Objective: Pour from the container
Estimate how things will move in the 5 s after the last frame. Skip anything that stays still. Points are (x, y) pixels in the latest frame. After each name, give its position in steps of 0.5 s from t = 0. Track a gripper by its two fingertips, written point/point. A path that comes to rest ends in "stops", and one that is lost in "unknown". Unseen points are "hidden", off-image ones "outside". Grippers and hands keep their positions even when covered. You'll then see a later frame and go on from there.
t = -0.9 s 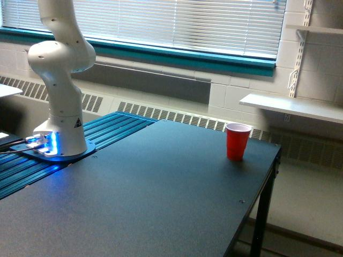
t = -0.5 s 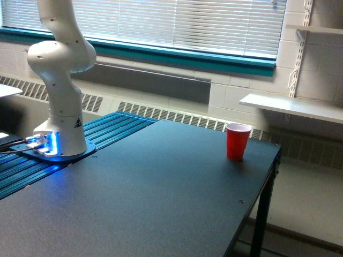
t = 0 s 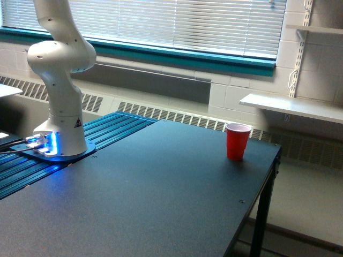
clear plastic cup: hidden (251, 1) (248, 21) (243, 42) (238, 57) (235, 72) (232, 85) (230, 91) (228, 95) (229, 99) (226, 102)
wrapped candy: hidden (243, 9) (236, 33) (230, 54) (227, 66) (225, 79) (222, 91) (220, 97) (218, 99) (224, 106) (222, 137)
wrapped candy: hidden (244, 5) (237, 29) (230, 51) (227, 63) (225, 77) (223, 89) (221, 95) (219, 97) (223, 103) (229, 134)
wrapped candy: hidden (246, 8) (238, 32) (232, 54) (228, 66) (226, 79) (224, 91) (222, 97) (220, 100) (226, 108) (232, 140)
wrapped candy: hidden (248, 5) (240, 30) (233, 52) (230, 64) (227, 78) (225, 90) (223, 96) (221, 98) (227, 109) (230, 147)
wrapped candy: hidden (249, 8) (241, 33) (234, 54) (231, 67) (228, 80) (225, 92) (223, 98) (221, 101) (230, 112) (237, 147)
wrapped candy: hidden (252, 4) (243, 30) (236, 52) (232, 65) (230, 79) (227, 90) (225, 96) (223, 99) (233, 114) (249, 145)
wrapped candy: hidden (254, 6) (245, 31) (238, 53) (234, 66) (231, 80) (229, 92) (226, 98) (224, 101) (237, 114) (256, 168)
white robot gripper: outside outside (238, 41)/(245, 22) (234, 53)/(240, 35) (231, 66)/(236, 50) (228, 81)/(234, 64) (225, 93)/(231, 77) (222, 99)/(230, 83) (220, 101)/(229, 86) (219, 104)/(231, 90) (218, 107)/(229, 92)

